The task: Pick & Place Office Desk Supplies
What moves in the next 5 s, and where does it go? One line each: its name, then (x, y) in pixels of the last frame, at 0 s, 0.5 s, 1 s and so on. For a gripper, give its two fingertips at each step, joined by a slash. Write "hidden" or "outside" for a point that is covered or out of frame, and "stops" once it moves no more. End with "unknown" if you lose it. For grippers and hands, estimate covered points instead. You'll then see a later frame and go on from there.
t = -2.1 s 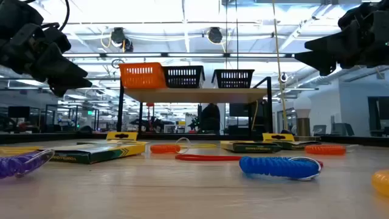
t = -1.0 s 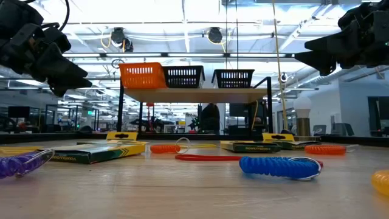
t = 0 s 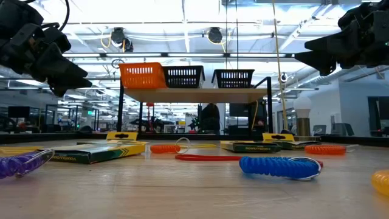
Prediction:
robot's left gripper: (91, 85)/(87, 76) (91, 85)/(87, 76) (91, 85)/(87, 76) (91, 85)/(87, 76) (91, 85)/(87, 76) (91, 85)/(87, 76) (91, 85)/(87, 76) (98, 80)/(95, 78) (99, 72)/(96, 60) (101, 71)/(102, 61) (102, 96)/(101, 87)

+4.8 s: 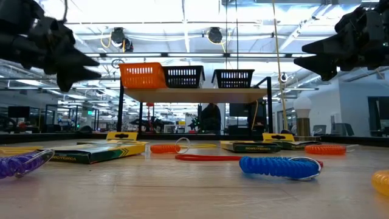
yellow and green pencil box: (114, 143) (114, 143) (114, 143) (114, 143) (117, 142) (124, 140) (141, 121) (148, 70) (147, 42) (149, 39) (146, 46)
robot's left gripper: (102, 77)/(100, 67) (111, 102)/(111, 98) (118, 123)/(117, 127) (119, 123)/(118, 127) (115, 133)/(114, 138) (117, 135)/(117, 135) (144, 100)/(144, 100) (150, 43)/(150, 43) outside (153, 10)/(153, 10) (151, 30)/(151, 30)
robot's right gripper: (302, 59)/(296, 67) (300, 65)/(295, 71) (299, 75)/(295, 80) (299, 80)/(295, 84) (298, 80)/(295, 84) (297, 81)/(295, 85) (297, 81)/(295, 85) (297, 81)/(295, 85) (298, 85)/(295, 88) stops

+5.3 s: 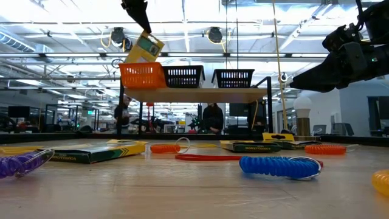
yellow and green pencil box: (143, 53) (144, 71) (144, 79) (144, 79) (144, 79) hidden hidden hidden hidden hidden hidden
robot's left gripper: (150, 33)/(150, 33) (146, 35)/(147, 35) (141, 17)/(141, 15) (136, 45)/(136, 45) (135, 68)/(135, 68) (136, 74)/(136, 74) (141, 73)/(141, 73) (141, 73)/(141, 73) (141, 72)/(141, 72) (140, 62)/(140, 62) (148, 61)/(147, 61)
robot's right gripper: (298, 86)/(295, 89) (298, 86)/(295, 89) (298, 87)/(295, 89) (298, 86)/(295, 90) (298, 87)/(295, 90) (298, 87)/(296, 90) (298, 87)/(296, 90) (298, 87)/(296, 90) (298, 87)/(296, 90) (297, 85)/(295, 89) (298, 77)/(294, 84)

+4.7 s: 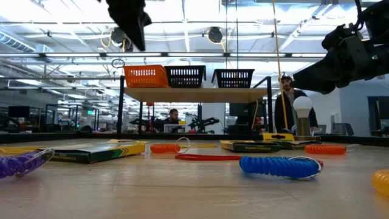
yellow and green pencil box: (97, 151) (97, 151) (97, 151) (97, 151) (97, 151) (97, 151) (97, 151) (101, 150) (114, 144) (139, 110) (146, 55)
robot's left gripper: (144, 51)/(144, 51) (155, 74)/(152, 73) (155, 92)/(145, 85) (144, 99)/(134, 92) (136, 116)/(125, 108) (131, 124)/(118, 115) (126, 149)/(112, 143) (124, 148)/(115, 143) (128, 141)/(128, 141) (152, 89)/(152, 89) (147, 33)/(147, 33)
robot's right gripper: (298, 83)/(295, 89) (298, 75)/(294, 83) (297, 74)/(293, 82) (297, 74)/(293, 82) (297, 74)/(293, 82) (297, 74)/(293, 82) (297, 76)/(293, 84) stops

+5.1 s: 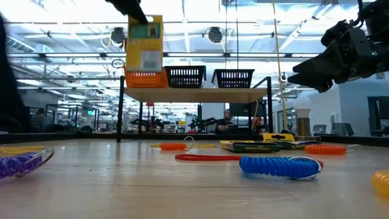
yellow and green pencil box: (145, 44) (150, 17) (144, 37) hidden hidden hidden hidden hidden hidden hidden hidden
robot's left gripper: (147, 22)/(147, 22) (151, 1)/(151, 1) (146, 23)/(146, 23) (149, 44)/(149, 44) (150, 46)/(150, 46) (162, 30)/(162, 28) (195, 35)/(194, 32) (220, 92)/(222, 90) (228, 110)/(231, 108) (231, 131)/(235, 131) (232, 140)/(235, 139)
robot's right gripper: (297, 77)/(293, 84) (296, 77)/(293, 84) (296, 77)/(293, 84) (296, 78)/(293, 85) (296, 79)/(293, 85) (296, 79)/(293, 85) (296, 78)/(293, 85) (297, 86)/(294, 92) (297, 90)/(295, 97) (296, 89)/(293, 95) (295, 88)/(293, 94)

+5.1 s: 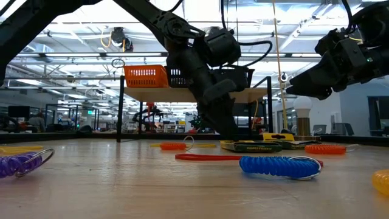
yellow and green pencil box: (251, 147) (251, 148) (245, 116) (219, 120) (189, 134) (171, 142) stops
orange coil keychain: (176, 145) (176, 145) (176, 145) (182, 146) (189, 148) (193, 148) stops
robot's left gripper: (232, 140)/(235, 139) (234, 140)/(234, 140) (241, 93)/(241, 93) (214, 17)/(214, 17) outside (152, 50)/(152, 50) (144, 115)/(149, 108) (143, 119)/(158, 107) (143, 115)/(157, 104) (126, 121)/(125, 133) (138, 129)/(129, 147)
robot's right gripper: (295, 88)/(293, 94) (296, 88)/(293, 94) (296, 89)/(293, 95) (296, 92)/(293, 97) (296, 92)/(293, 98) (298, 77)/(290, 86) (293, 80)/(287, 87) (293, 78)/(286, 85) (296, 88)/(289, 94) (299, 95)/(292, 99) (298, 98)/(292, 102)

